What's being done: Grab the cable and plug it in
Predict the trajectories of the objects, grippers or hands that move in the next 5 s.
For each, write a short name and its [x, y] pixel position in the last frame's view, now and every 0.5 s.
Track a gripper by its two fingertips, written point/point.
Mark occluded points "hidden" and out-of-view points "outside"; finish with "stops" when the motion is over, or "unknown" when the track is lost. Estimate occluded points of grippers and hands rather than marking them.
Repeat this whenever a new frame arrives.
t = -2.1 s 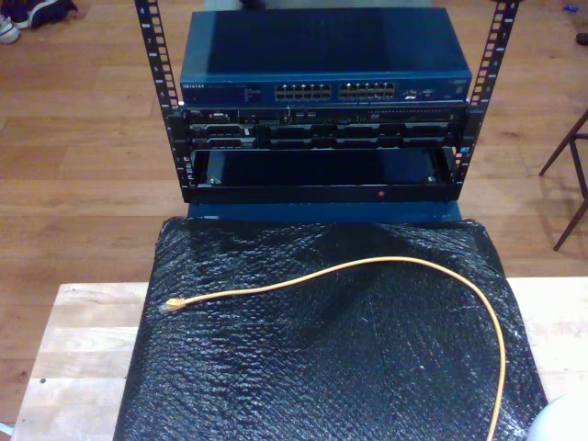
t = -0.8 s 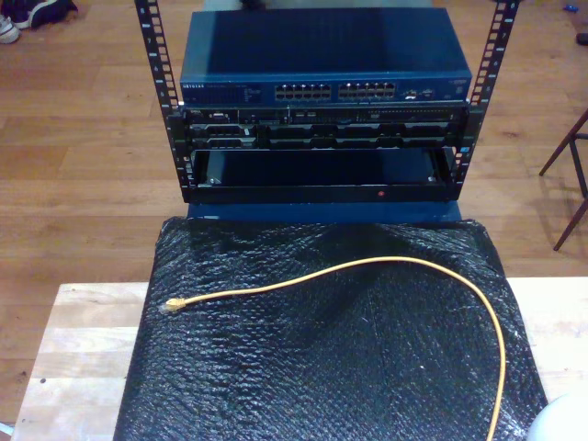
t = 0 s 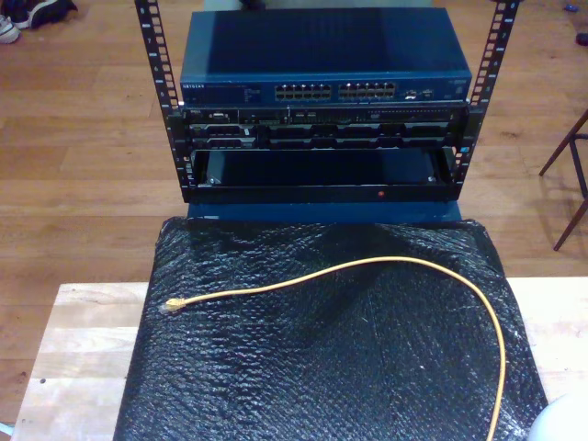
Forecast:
left gripper: outside outside outside outside outside outside outside [26, 432]/[20, 439] [36, 420]/[42, 435] [42, 415]/[47, 430] [43, 415]/[49, 430]
right gripper: outside outside outside outside outside outside outside outside [454, 189]/[460, 248] [341, 209]/[353, 266] [243, 233]/[258, 286]

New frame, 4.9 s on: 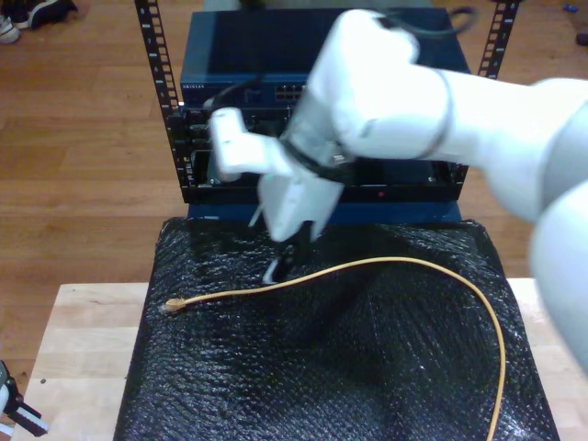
left gripper: [41, 415]/[47, 431] [51, 413]/[55, 429] [56, 412]/[61, 428] [59, 412]/[64, 427] stops
right gripper: [251, 226]/[267, 280] [210, 260]/[220, 310] [194, 277]/[201, 320] [186, 288]/[192, 322] [182, 294]/[187, 319] [181, 295]/[185, 319] [181, 296]/[185, 318] [181, 297]/[185, 318] [181, 298]/[184, 317] [180, 299]/[183, 315] [200, 276]/[203, 290]

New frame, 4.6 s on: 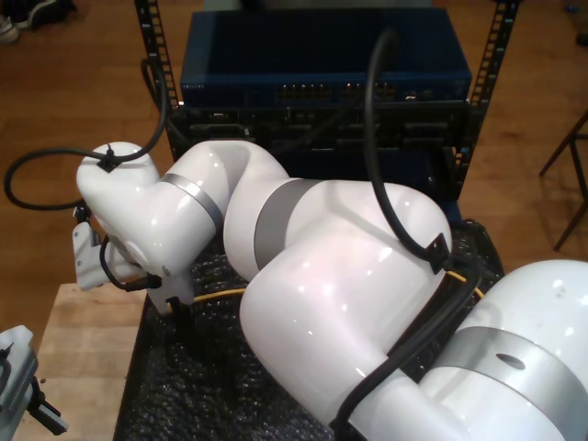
yellow ethernet cable: [397, 259] [410, 258] [433, 259] [465, 266] [476, 283] [470, 295] [466, 299] stops
left gripper: [60, 413]/[65, 429] [61, 409]/[66, 424] [98, 382]/[94, 415] [191, 317]/[168, 384] [277, 246]/[258, 306] [310, 202]/[296, 262] [319, 198]/[307, 254] [324, 204]/[314, 251] [329, 211]/[322, 246] [330, 213]/[323, 243] [329, 218]/[324, 235]
right gripper: [180, 300]/[183, 315] [205, 270]/[208, 284] [244, 238]/[247, 251] [306, 211]/[308, 224] [355, 213]/[357, 227] [349, 219]/[350, 235] [344, 225]/[344, 242] [341, 228]/[341, 244] stops

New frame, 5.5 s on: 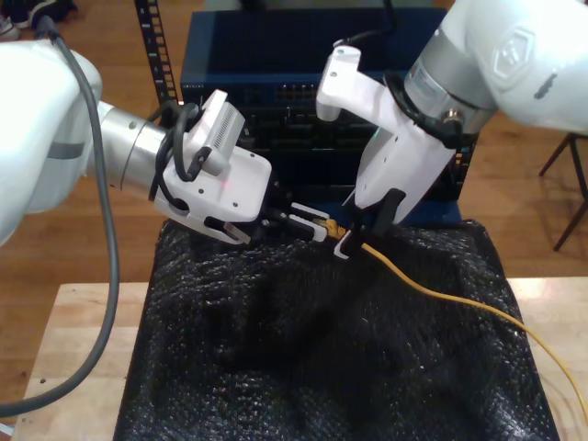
yellow ethernet cable: [462, 300] [458, 306] [446, 298] [435, 293] [433, 294] [430, 294] [425, 285] [424, 278] [428, 273] [433, 265] [433, 262]
left gripper: [328, 218]/[324, 235] [321, 217]/[316, 232] [297, 186]/[292, 200] [279, 167]/[275, 177] [276, 170]/[273, 179] [273, 172]/[270, 179] [269, 165]/[266, 172] [270, 165]/[268, 172] [276, 170]/[274, 176] stops
right gripper: [345, 205]/[340, 255] [343, 161]/[356, 228] [336, 115]/[355, 204] [308, 101]/[327, 203] [287, 109]/[306, 213] [275, 107]/[293, 211] [271, 121]/[286, 203] [270, 130]/[282, 198] [270, 136]/[280, 193] [272, 139]/[280, 188] [272, 141]/[279, 184]

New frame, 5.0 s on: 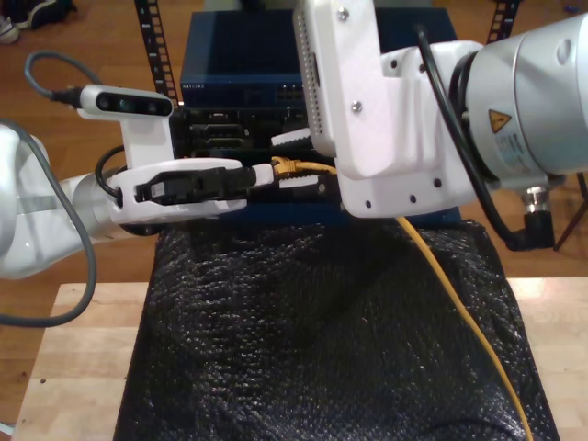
yellow ethernet cable: [433, 262] [428, 263] [434, 257] [429, 253] [425, 248] [453, 238] [519, 239] [537, 254] [525, 273] [527, 283] [526, 292]
left gripper: [274, 168]/[272, 175] [272, 162]/[270, 168] [270, 164]/[268, 170] [265, 153]/[267, 154] [260, 143]/[265, 139] [233, 137]/[220, 124] [173, 177]/[150, 203] [95, 274]/[77, 318] [27, 345]/[0, 390] outside outside
right gripper: [272, 141]/[279, 184] [272, 144]/[277, 180] [272, 148]/[277, 175] [269, 142]/[273, 168] [265, 136]/[270, 161] [311, 116]/[312, 139] [404, 140]/[403, 158] [449, 201]/[449, 217] [459, 261]/[460, 275] [463, 273]/[464, 287] [461, 283]/[462, 297]

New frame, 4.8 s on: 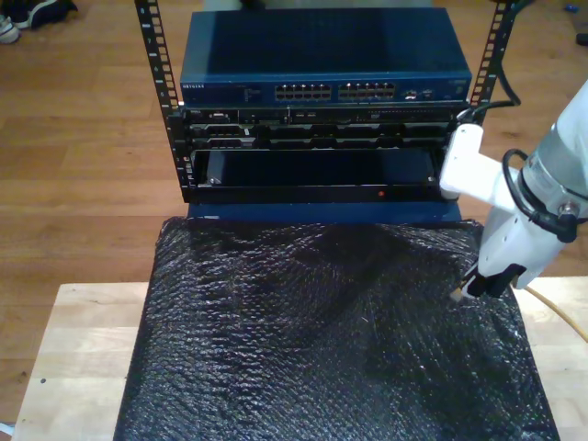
yellow ethernet cable: [527, 289] [524, 297] [513, 305] [506, 300] [507, 290] [498, 285] [492, 280] [492, 280] [483, 278] [473, 271] [482, 261]
right gripper: [463, 279]/[464, 293] [458, 287]/[460, 302] [440, 291]/[442, 305] [422, 270]/[426, 285] [408, 221]/[414, 236] [384, 166]/[390, 181] [369, 161]/[374, 175] [364, 171]/[367, 185] [355, 166]/[356, 180] [344, 153]/[344, 167] [366, 126]/[363, 141]

